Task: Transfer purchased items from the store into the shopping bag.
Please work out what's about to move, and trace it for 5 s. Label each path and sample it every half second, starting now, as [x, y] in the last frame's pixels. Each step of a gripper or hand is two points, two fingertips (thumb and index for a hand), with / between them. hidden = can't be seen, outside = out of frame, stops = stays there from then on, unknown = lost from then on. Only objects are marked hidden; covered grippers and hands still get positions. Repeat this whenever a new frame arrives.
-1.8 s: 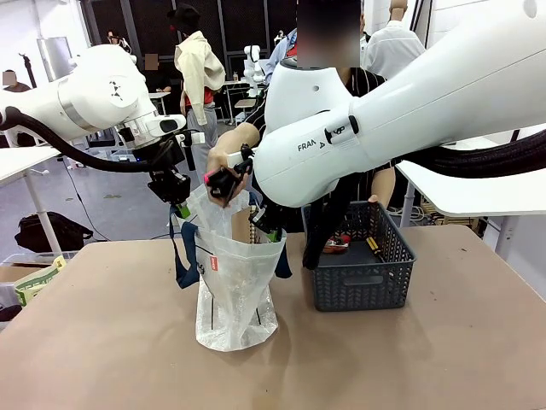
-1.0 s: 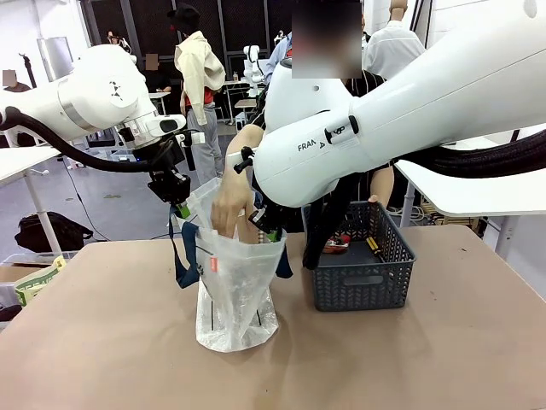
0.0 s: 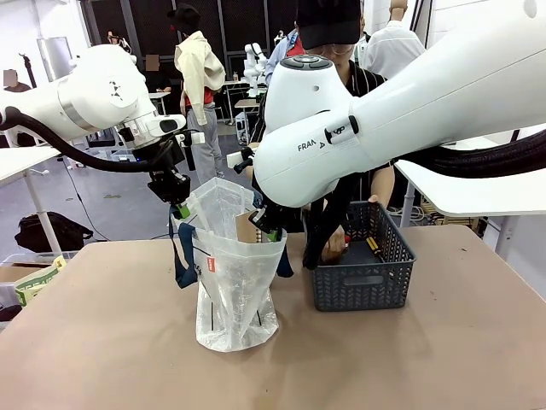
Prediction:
red and white packet: [334, 246] [334, 246] [335, 247] [341, 247] [354, 247] [363, 248] hidden hidden hidden [224, 222] hidden
hand on the left: [343, 246]/[334, 259] [343, 243]/[335, 254] [344, 240]/[336, 250] [346, 241]/[342, 250] [352, 247]/[356, 259] [355, 251]/[364, 264] outside outside outside [236, 202]/[225, 210] outside

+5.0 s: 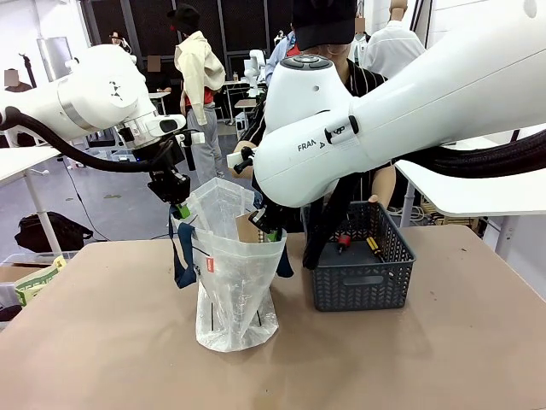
dark gray plastic basket: [357, 257] [357, 257] [357, 257] [357, 257] [357, 257] [357, 257] [357, 257] [357, 257] [357, 257] [353, 250] [355, 229]
red and black screwdriver: [343, 244] [343, 244] [343, 244] [347, 253] hidden hidden [247, 194] hidden hidden hidden hidden
yellow and black screwdriver: [375, 248] [375, 248] [361, 249] hidden hidden hidden [241, 196] hidden hidden hidden hidden
hand on the left: outside [357, 241]/[379, 249] [350, 252]/[365, 257] [341, 249]/[356, 255] [349, 214]/[357, 214] outside [246, 196]/[233, 205] [241, 215]/[223, 223] outside [307, 209]/[298, 228] [312, 197]/[307, 212]
hand on the right: [369, 201]/[380, 214] [369, 201]/[380, 214] [369, 201]/[380, 214] [369, 201]/[380, 214] [369, 201]/[380, 214] [369, 201]/[380, 214] [369, 201]/[380, 214] [369, 201]/[380, 214] [369, 201]/[379, 214] [365, 196]/[376, 208] [360, 185]/[371, 197]
robot's left gripper: [187, 218]/[186, 217] [187, 218]/[186, 217] [187, 218]/[186, 217] [187, 218]/[186, 217] [187, 218]/[186, 217] [187, 218]/[186, 217] [187, 218]/[186, 217] [187, 218]/[186, 217] [192, 219]/[191, 219] [200, 218]/[199, 218] [209, 215]/[209, 216]
robot's right gripper: [272, 238]/[272, 238] [272, 238]/[272, 238] [272, 238]/[272, 238] [272, 238]/[272, 238] [272, 238]/[272, 238] [272, 238]/[272, 238] [272, 238]/[272, 238] [272, 238]/[272, 238] [266, 235]/[265, 236] [249, 233]/[249, 233] [238, 230]/[237, 231]

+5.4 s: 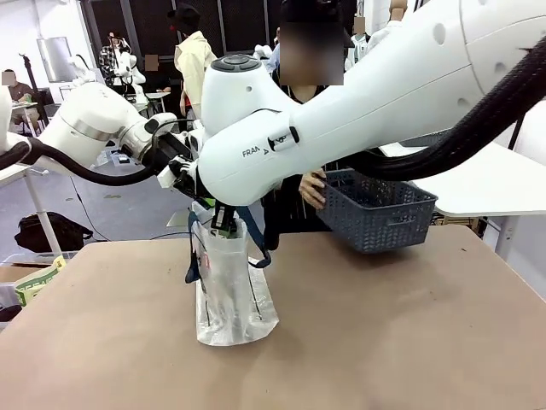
dark gray plastic basket: [374, 209] [409, 184] [439, 170] [464, 165] [479, 164] [486, 167] [488, 167] stops
hand on the left: [325, 175]/[325, 187] [363, 159]/[367, 169] [398, 151]/[410, 159] [433, 147]/[454, 156] [454, 150]/[478, 160] [466, 157]/[489, 168] stops
hand on the right: outside outside outside [431, 138]/[439, 149] [436, 141]/[444, 151] [445, 146]/[452, 155] [444, 146]/[451, 156] [445, 146]/[451, 156] [445, 146]/[451, 156] [445, 146]/[451, 156] outside
robot's left gripper: [217, 207]/[217, 207] [217, 206]/[217, 206] [218, 206]/[218, 207] [218, 198]/[220, 203] [215, 190]/[221, 197] [221, 189]/[226, 196] [228, 195]/[228, 202] [233, 201]/[229, 205] [233, 204]/[232, 205] stops
robot's right gripper: [225, 233]/[224, 234] [212, 236]/[211, 237] [205, 240]/[205, 240] [204, 239]/[204, 240] [201, 239]/[200, 240] [200, 241]/[199, 242] [194, 241]/[194, 242] [193, 241]/[192, 242] [191, 240]/[191, 241] [191, 234]/[189, 241] [224, 194]/[214, 218]

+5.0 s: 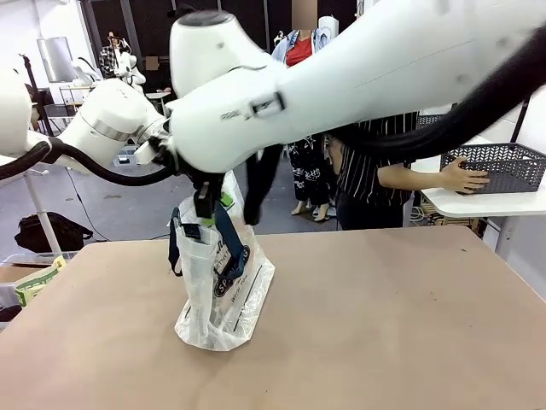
translucent shopping bag with blue handles: [220, 270] [220, 270] [215, 265] [156, 257] [97, 250] [48, 247] [57, 267] [63, 277] stops
hand on the right: outside outside outside outside outside [435, 140]/[431, 160] [425, 161]/[429, 171] [421, 167]/[428, 174] stops
robot's left gripper: [231, 205]/[231, 205] [231, 206]/[230, 206] [215, 202]/[215, 202] [196, 196]/[196, 196] [131, 189]/[130, 189] [56, 189]/[55, 189] [63, 197]/[59, 197] [81, 147]/[63, 148] [164, 160]/[138, 156] [209, 194]/[186, 195] [220, 200]/[197, 204]
robot's right gripper: [224, 194]/[214, 218] [398, 173]/[369, 195] [494, 215]/[455, 223] stops

